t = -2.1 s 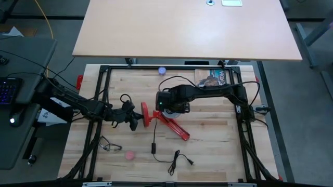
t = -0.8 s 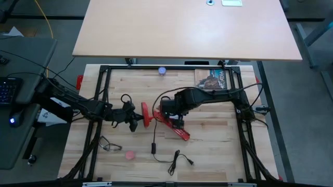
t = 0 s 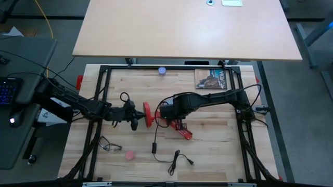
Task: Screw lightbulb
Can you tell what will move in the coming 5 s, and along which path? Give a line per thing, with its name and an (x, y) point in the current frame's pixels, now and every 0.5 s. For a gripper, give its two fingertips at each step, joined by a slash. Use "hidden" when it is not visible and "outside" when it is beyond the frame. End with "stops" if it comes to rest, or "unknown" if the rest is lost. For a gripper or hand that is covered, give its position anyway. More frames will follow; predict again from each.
red desk lamp: (166, 116) (166, 116) (166, 116) (166, 115) (165, 112) (164, 108) stops
white light bulb: hidden hidden (175, 111) (173, 109) (172, 105) (170, 99) stops
robot's right gripper: (178, 113)/(178, 113) (196, 110)/(196, 110) (181, 114)/(181, 114) (178, 116)/(178, 116) (175, 109)/(175, 109) (174, 101)/(174, 101) (170, 97)/(170, 97) (169, 92)/(169, 92) (167, 92)/(167, 92) (169, 104)/(170, 95) (172, 105)/(169, 94)

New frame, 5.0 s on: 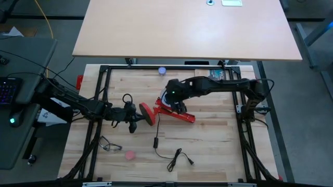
robot's left gripper: (144, 118)/(144, 118) (144, 118)/(144, 118) (144, 118)/(144, 118) (144, 118)/(144, 118) (144, 118)/(144, 118) (144, 117)/(144, 117) (144, 117)/(144, 117) (143, 117)/(143, 117) (143, 117)/(143, 117) (144, 117)/(144, 117) (151, 99)/(151, 99)
robot's right gripper: (172, 105)/(169, 94) (174, 102)/(170, 93) (173, 104)/(168, 95) (172, 101)/(169, 92) (176, 96)/(175, 89) (176, 102)/(176, 102) (174, 104)/(174, 104) (170, 98)/(170, 98) (167, 95)/(167, 95) (167, 92)/(167, 92) (178, 94)/(178, 94)

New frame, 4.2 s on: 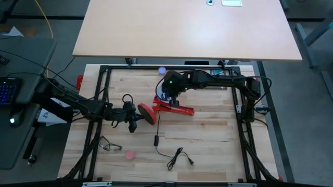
robot's left gripper: (143, 117)/(143, 117) (146, 113)/(146, 113) (158, 98)/(158, 98) (162, 93)/(162, 93) (166, 99)/(166, 99) (165, 99)/(165, 99) (165, 100)/(165, 100) (165, 99)/(165, 99) (164, 93)/(164, 93) (162, 87)/(162, 87) (157, 80)/(157, 80)
robot's right gripper: (165, 94)/(165, 94) (175, 92)/(175, 92) (177, 94)/(177, 94) (181, 89)/(181, 89) (174, 88)/(174, 88) (170, 88)/(170, 88) (170, 87)/(170, 87) (169, 90)/(169, 90) (170, 90)/(170, 90) (169, 95)/(169, 95) (171, 95)/(171, 95)

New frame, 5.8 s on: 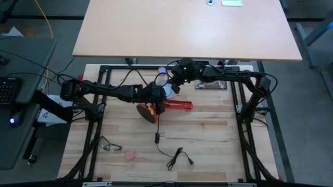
red desk lamp: (160, 101) (160, 101) (159, 101) (157, 101) (157, 101) (157, 101) (156, 99) stops
white light bulb: (165, 91) (165, 91) (163, 91) (160, 91) (160, 91) (160, 91) (158, 88) stops
robot's left gripper: (166, 98)/(166, 98) (163, 94)/(163, 94) (160, 86)/(160, 86) (156, 77)/(156, 77) (160, 95)/(160, 95) (162, 98)/(162, 98) (156, 94)/(156, 94) (157, 87)/(157, 87) (154, 90)/(154, 90) (153, 87)/(153, 87) (156, 89)/(156, 89)
robot's right gripper: (167, 83)/(167, 83) (165, 87)/(165, 87) (167, 90)/(167, 90) (166, 93)/(166, 93) (170, 84)/(170, 84) (166, 84)/(166, 84) (162, 85)/(162, 85) (161, 82)/(161, 82) (157, 80)/(157, 80) (157, 78)/(157, 78) (157, 81)/(157, 81)

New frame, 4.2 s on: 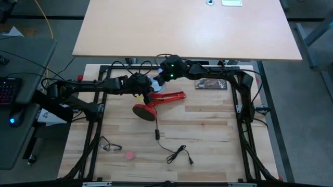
robot's left gripper: (153, 89)/(153, 89) (154, 88)/(154, 88) (156, 89)/(156, 89) (155, 91)/(155, 91) (155, 88)/(155, 88) (150, 79)/(150, 79) (145, 74)/(145, 74) (139, 95)/(139, 95) (144, 99)/(144, 99) (143, 99)/(143, 99) (142, 101)/(142, 101)
robot's right gripper: (154, 79)/(154, 79) (159, 81)/(159, 81) (158, 80)/(158, 80) (159, 80)/(159, 80) (159, 81)/(159, 81) (159, 87)/(159, 87) (158, 84)/(158, 84) (160, 79)/(160, 79) (172, 81)/(172, 81) (175, 100)/(175, 100) (177, 111)/(177, 111)

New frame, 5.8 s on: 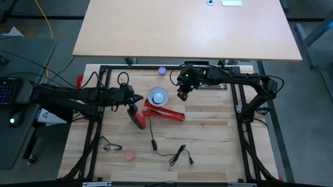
robot's left gripper: (143, 97)/(143, 97) (144, 92)/(145, 93) (148, 84)/(150, 90) (148, 86)/(151, 92) (148, 87)/(150, 94) (139, 88)/(139, 88) (136, 93)/(136, 93) (147, 97)/(147, 97) (153, 88)/(153, 88) (157, 91)/(157, 91) (158, 91)/(158, 91)
robot's right gripper: (178, 91)/(178, 91) (175, 91)/(175, 91) (167, 91)/(167, 90) (166, 98)/(169, 88) (166, 97)/(168, 88) (161, 95)/(164, 85) (160, 95)/(160, 95) (165, 101)/(165, 101) (162, 104)/(162, 104) (161, 105)/(161, 105) (160, 102)/(160, 102)

